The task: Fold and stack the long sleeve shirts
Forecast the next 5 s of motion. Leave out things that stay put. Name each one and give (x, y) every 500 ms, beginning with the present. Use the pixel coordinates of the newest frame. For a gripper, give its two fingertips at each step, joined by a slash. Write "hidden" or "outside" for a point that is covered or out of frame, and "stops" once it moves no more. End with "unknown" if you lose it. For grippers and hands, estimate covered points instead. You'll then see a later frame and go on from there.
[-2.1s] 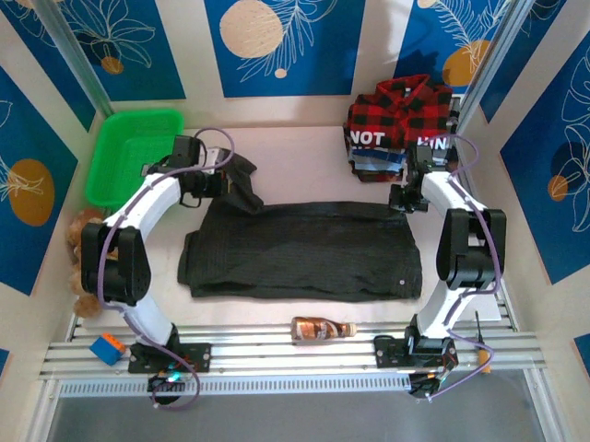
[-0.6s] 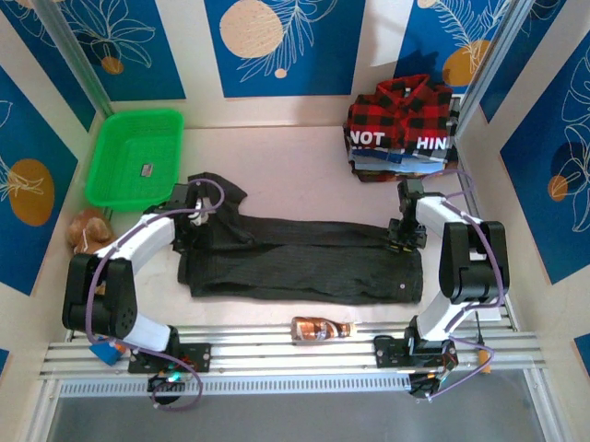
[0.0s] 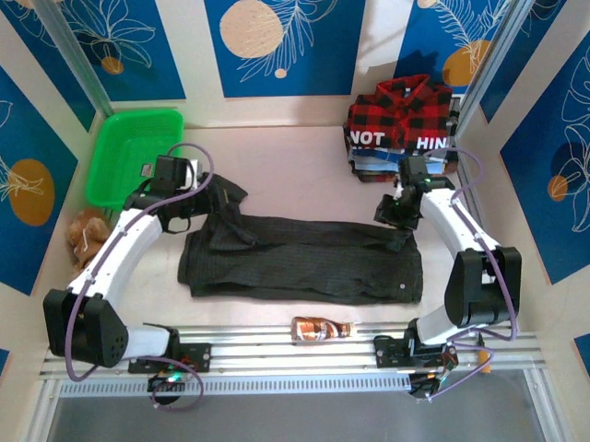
robot's left gripper: (200, 203)/(222, 199) (225, 211)/(244, 207) (221, 216)/(241, 213) (215, 216)/(236, 213) (208, 213)/(233, 208) (193, 190)/(217, 184) (201, 188)/(219, 179) (221, 179)/(224, 177) (235, 147)/(237, 146) (265, 147)/(267, 148) (299, 173)/(320, 175)
robot's right gripper: (380, 220)/(390, 224) (361, 238)/(363, 239) (383, 237)/(390, 239) (388, 230)/(405, 235) (384, 243)/(390, 245) (389, 250)/(398, 254) (382, 235)/(394, 240) (379, 232)/(392, 236) (378, 232)/(391, 236) (373, 231)/(385, 235) (364, 231)/(377, 235)

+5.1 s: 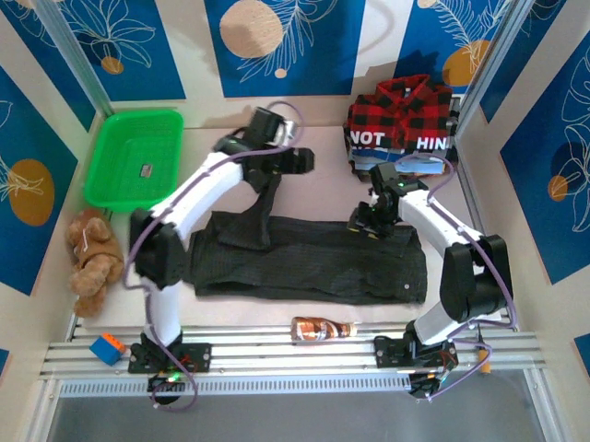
robot's left gripper: (287, 165)/(310, 164) (224, 226)/(241, 219) (222, 258)/(236, 252) (219, 259)/(233, 252) (230, 207)/(248, 195) (242, 193)/(258, 181) (248, 184)/(261, 173) (250, 185)/(251, 184) (261, 178)/(261, 178) (297, 164)/(298, 164) (333, 182)/(334, 182)
robot's right gripper: (354, 228)/(367, 233) (267, 188)/(281, 190) (275, 200)/(283, 200) (296, 208)/(303, 209) (289, 192)/(310, 193) (291, 202)/(317, 195) (325, 211)/(352, 206) (350, 211)/(378, 209) (353, 216)/(380, 214) (357, 217)/(384, 217) (363, 218)/(389, 220)

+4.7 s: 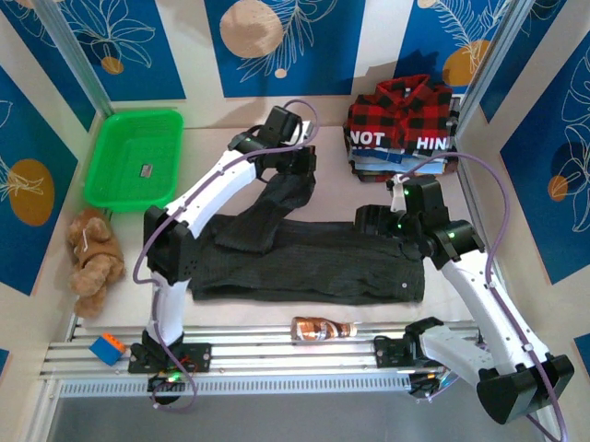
robot's left gripper: (314, 167)/(315, 167) (342, 180)/(342, 180) (297, 154)/(326, 149) (252, 218)/(277, 214) (255, 236)/(279, 238) (256, 235)/(275, 241) (253, 238)/(257, 241) (242, 236)/(246, 238) (257, 235)/(275, 244) (270, 234)/(278, 240) (256, 236)/(260, 240)
robot's right gripper: (361, 215)/(388, 217) (360, 222)/(387, 225) (350, 220)/(375, 223) (339, 197)/(360, 199) (331, 184)/(351, 186) (328, 178)/(346, 179) (332, 178)/(333, 178) (339, 178)/(339, 178) (348, 170)/(348, 170) (349, 175)/(349, 175) (366, 185)/(366, 185)

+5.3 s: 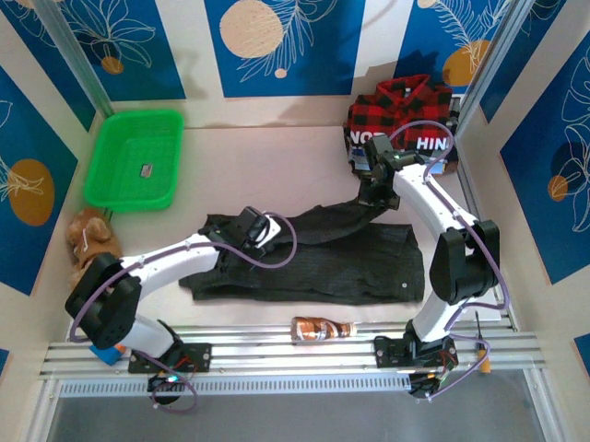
dark striped long sleeve shirt: (303, 257) (303, 257) (302, 259) (294, 261) (294, 261) (294, 261) (294, 262) (295, 262) (296, 260) (297, 248) (293, 232)
robot's left gripper: (252, 244)/(256, 248) (249, 236)/(267, 239) (243, 250)/(257, 246) (229, 252)/(240, 250) (224, 243)/(244, 240) (268, 227)/(283, 222) (259, 255)/(272, 251) (245, 242)/(262, 232) (222, 246)/(237, 236) (233, 221)/(248, 214) (264, 160)/(277, 154)
robot's right gripper: (373, 205)/(373, 205) (372, 206)/(372, 206) (373, 217)/(373, 217) (381, 235)/(381, 235) (374, 235)/(390, 238) (352, 219)/(366, 223) (357, 241)/(369, 246) (357, 239)/(371, 246) (361, 239)/(376, 245) (361, 251)/(375, 256) (314, 262)/(328, 268)

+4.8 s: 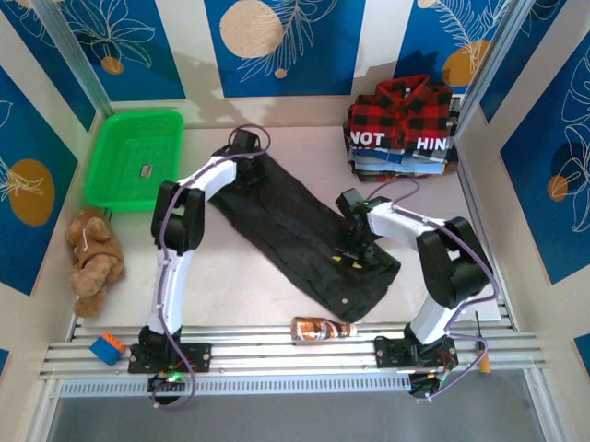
dark striped long sleeve shirt: (298, 234) (285, 229) (273, 223) (265, 220) (265, 220) (265, 220) (265, 220) (265, 210) (264, 198) (264, 190) (264, 187)
robot's left gripper: (252, 181)/(266, 174) (267, 149)/(279, 143) (255, 138)/(272, 123) (225, 179)/(248, 165) (217, 291)/(238, 279) (230, 296)/(246, 286) (239, 296)/(244, 292) (237, 288)/(238, 287) (239, 240)/(239, 239) (234, 216)/(234, 215) (233, 214)/(234, 213)
robot's right gripper: (340, 259)/(353, 264) (279, 263)/(292, 269) (262, 259)/(281, 268) (306, 260)/(328, 264) (302, 288)/(318, 289) (300, 292)/(315, 293) (306, 294)/(309, 295) (301, 281)/(301, 281) (295, 226)/(295, 226) (295, 200)/(295, 200) (295, 195)/(296, 195)

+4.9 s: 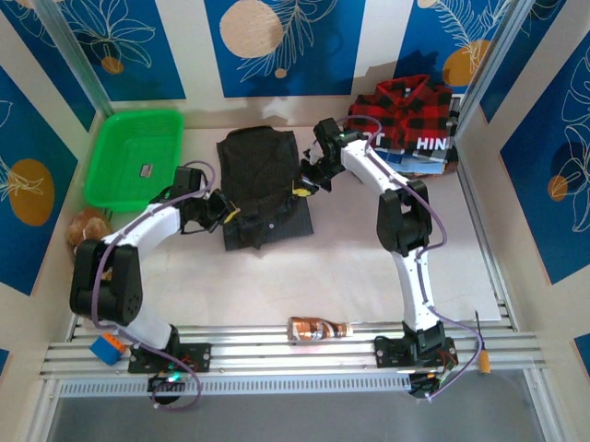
dark striped long sleeve shirt: (264, 188) (264, 186) (264, 185) (264, 185) (264, 185) (264, 185) (264, 185) (267, 187) (280, 200) (285, 209) (284, 210)
robot's left gripper: (234, 212)/(234, 212) (233, 215)/(236, 211) (214, 199)/(229, 179) (245, 242)/(248, 240) (260, 220)/(263, 218) (251, 171)/(254, 167) (241, 182)/(256, 166) (238, 245)/(256, 231) (221, 220)/(239, 209) (202, 203)/(223, 188) (217, 256)/(232, 235)
robot's right gripper: (296, 192)/(296, 193) (295, 193)/(296, 193) (294, 169)/(308, 176) (294, 206)/(294, 206) (289, 221)/(289, 221) (288, 223)/(289, 223) (281, 201)/(291, 204) (290, 214)/(299, 217) (256, 255)/(265, 260) (234, 224)/(246, 228) (267, 225)/(277, 226)

